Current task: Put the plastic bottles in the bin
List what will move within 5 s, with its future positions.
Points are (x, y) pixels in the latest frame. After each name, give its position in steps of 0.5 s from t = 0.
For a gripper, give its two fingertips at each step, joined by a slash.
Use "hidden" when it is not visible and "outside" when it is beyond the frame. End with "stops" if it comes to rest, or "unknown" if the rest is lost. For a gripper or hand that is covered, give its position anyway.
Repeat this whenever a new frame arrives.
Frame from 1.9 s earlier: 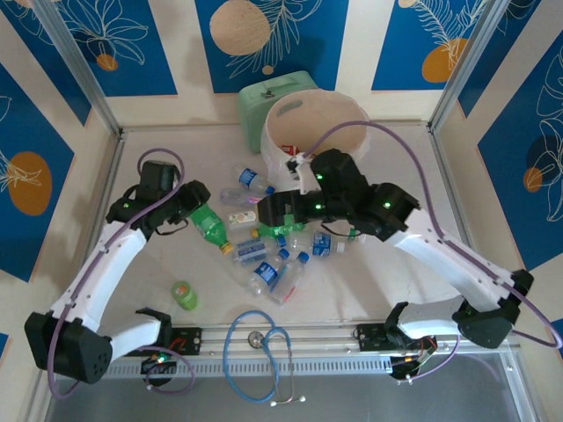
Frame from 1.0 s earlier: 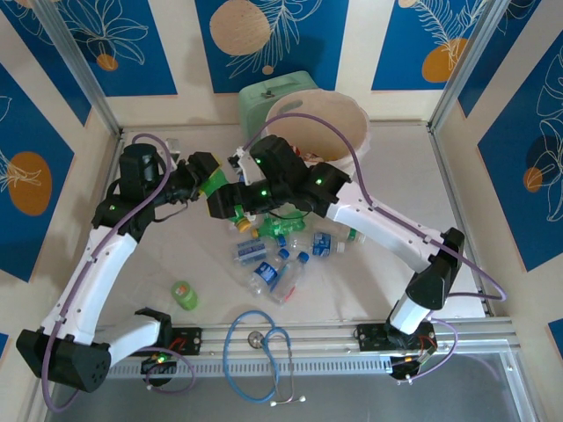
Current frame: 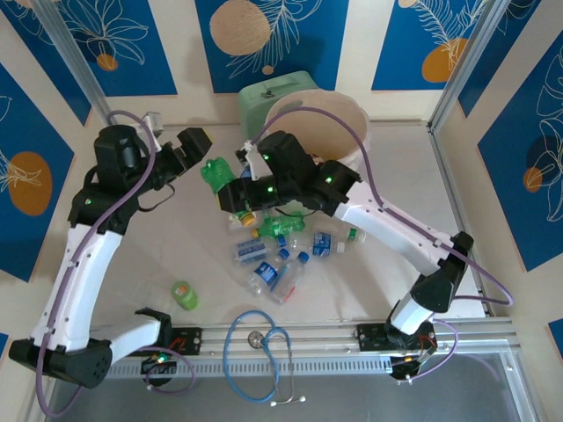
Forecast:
green bottle with yellow cap: (226, 189) (296, 112) (310, 128) (323, 145) (333, 159) (329, 160) hidden hidden hidden hidden hidden
blue-label bottle with white cap: (316, 244) (316, 244) (316, 244) (316, 244) (316, 244) (316, 244) (316, 244) (314, 247) (312, 253) (311, 258) (311, 259)
clear bottle with red and blue markings: (289, 279) (289, 279) (289, 279) (289, 279) (289, 279) (289, 279) (288, 279) (287, 282) (285, 286) (282, 289) (281, 289)
robot's left gripper: (188, 156)/(209, 138) (188, 180)/(214, 169) (214, 203)/(240, 195) (222, 204)/(250, 198) (224, 200)/(251, 195) (223, 203)/(249, 194) stops
robot's right gripper: (221, 201)/(238, 198) (286, 118)/(303, 122) (311, 110)/(330, 118) (315, 108)/(340, 118) (377, 155)/(399, 173) (368, 206)/(380, 222) (349, 210)/(362, 223) (340, 226)/(355, 239) (326, 236)/(347, 248) (331, 255)/(350, 262) (333, 255)/(347, 259)

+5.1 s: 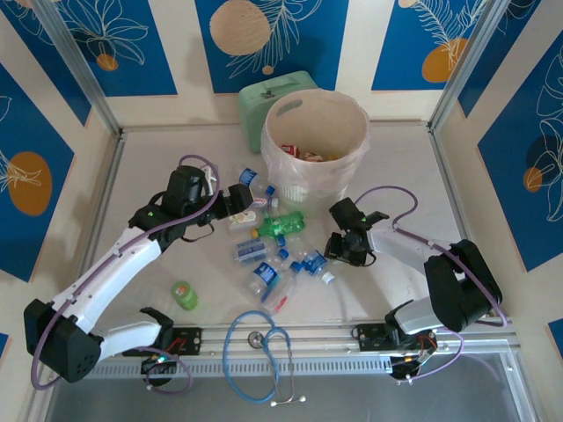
clear bottle with green neck band: (334, 235) (342, 236) (359, 229) (375, 178) (343, 103) (328, 108) (309, 148) stops
robot's right gripper: (333, 256)/(347, 259) (336, 260)/(348, 263) (355, 263)/(367, 267) (370, 216)/(383, 221) (334, 132)/(346, 136) (323, 124)/(346, 132) (310, 170)/(337, 170) (305, 259)/(336, 254) (306, 259)/(335, 258) (304, 261)/(331, 260) (305, 261)/(331, 261)

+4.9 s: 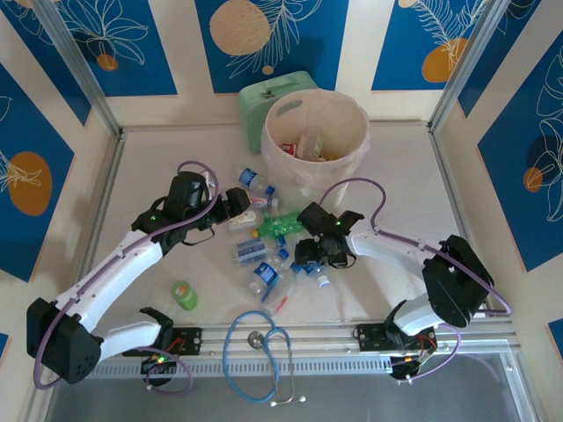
blue-label bottle with white cap: (311, 260) (315, 263) (315, 259) (312, 228) (319, 165) (339, 111) (330, 146) (327, 156) stops
robot's left gripper: (223, 211)/(246, 199) (223, 212)/(246, 200) (223, 212)/(246, 200) (224, 212)/(246, 201) (224, 213)/(246, 201) (223, 212)/(246, 201) (223, 216)/(247, 208) (246, 236)/(270, 240) (275, 270)/(295, 284) (273, 283)/(297, 302) (278, 279)/(300, 298)
robot's right gripper: (305, 260)/(331, 260) (306, 265)/(329, 264) (309, 268)/(328, 266) (300, 236)/(319, 233) (310, 166)/(330, 166) (331, 110)/(350, 116) (328, 115)/(355, 125) (320, 135)/(351, 140) (341, 215)/(372, 219) (365, 218)/(394, 230) (368, 219)/(396, 233)

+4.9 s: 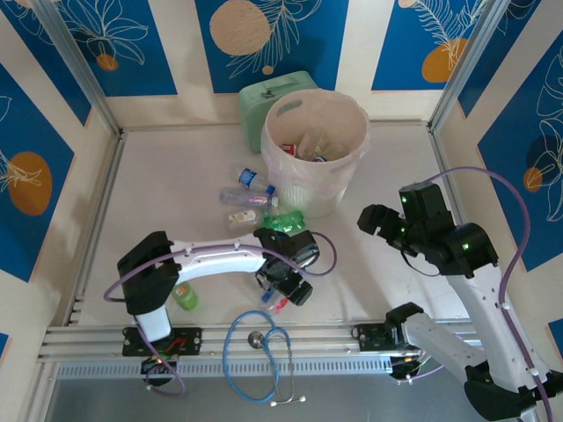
clear bottle with red and blue markings: (283, 291) (286, 293) (287, 293) (287, 293) (288, 293) (292, 258) (299, 198) (306, 138) (305, 147) stops
clear Pepsi bottle with blue cap: (267, 272) hidden (274, 266) hidden hidden hidden hidden (274, 262) stops
robot's left gripper: (276, 278)/(299, 297) (281, 282)/(298, 297) (286, 274)/(304, 291) (285, 278)/(303, 294) (288, 283)/(302, 296) (298, 266)/(311, 279) (299, 147)/(319, 158) (306, 110)/(326, 115) (292, 103)/(325, 108) (240, 206)/(264, 220) (257, 257)/(276, 271)
robot's right gripper: (367, 219)/(395, 233) (370, 219)/(398, 233) (373, 218)/(400, 232) (375, 217)/(403, 231) (376, 216)/(404, 231) (381, 213)/(408, 229) (382, 210)/(408, 226) (372, 206)/(395, 222) (370, 206)/(393, 223) (361, 211)/(383, 226) (349, 214)/(373, 227)

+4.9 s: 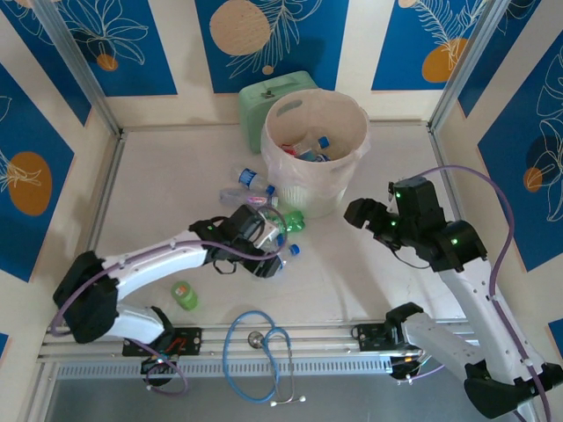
clear Pepsi bottle with blue cap: (274, 262) (274, 263) (276, 265) (278, 268) (294, 244) (295, 243) (296, 242) (298, 237) (305, 198) (321, 134) (333, 142)
robot's left gripper: (255, 253)/(274, 266) (264, 259)/(281, 274) (267, 262)/(284, 277) (270, 269)/(282, 279) (285, 248)/(296, 260) (286, 244)/(298, 258) (287, 243)/(298, 258) (287, 241)/(301, 257) (259, 215)/(286, 239) (205, 193)/(238, 195) (205, 174)/(234, 166)
robot's right gripper: (350, 213)/(374, 227) (351, 212)/(375, 225) (353, 213)/(378, 226) (356, 212)/(380, 226) (336, 209)/(357, 221) (314, 209)/(331, 218) (309, 213)/(322, 218) (311, 213)/(318, 216) (324, 173)/(331, 176) (346, 104)/(354, 108) (344, 100)/(367, 112)

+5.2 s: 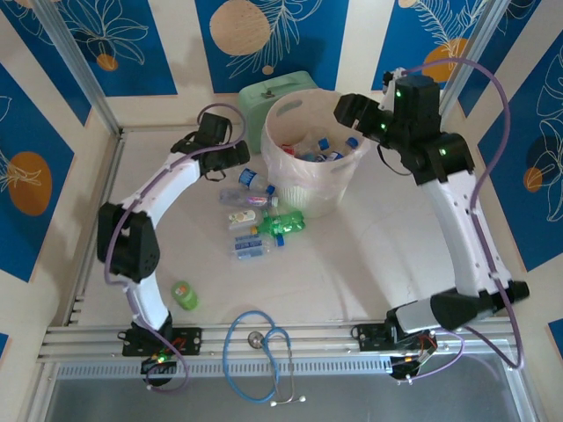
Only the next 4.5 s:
blue-label bottle with blue cap: (252, 180) (252, 180) (252, 180) (251, 181) (247, 183) (240, 182) (236, 175) (238, 168) (241, 167) (244, 164)
second green bottle with yellow cap: (281, 225) (281, 225) (281, 225) (281, 226) (282, 230) (282, 236) stops
clear bottle with purple label: (248, 199) (248, 199) (248, 199) (246, 200) (241, 203) (235, 207) stops
small bottle with white label: (245, 219) (245, 219) (245, 219) (244, 219) (242, 223) (238, 230) stops
robot's left gripper: (214, 162)/(241, 155) (223, 169)/(247, 159) (225, 175)/(248, 164) (231, 182)/(251, 171) (228, 187)/(243, 179) (219, 181)/(234, 172) (210, 162)/(224, 150) (224, 168)/(234, 156) (227, 166)/(236, 153) (225, 171)/(240, 148)
robot's right gripper: (341, 106)/(366, 117) (335, 163)/(359, 169) (338, 183)/(363, 188) (342, 186)/(366, 191) (346, 187)/(370, 192) (323, 196)/(347, 197) (279, 199)/(301, 199) (259, 184)/(277, 186) (252, 190)/(266, 191) (256, 190)/(264, 191)

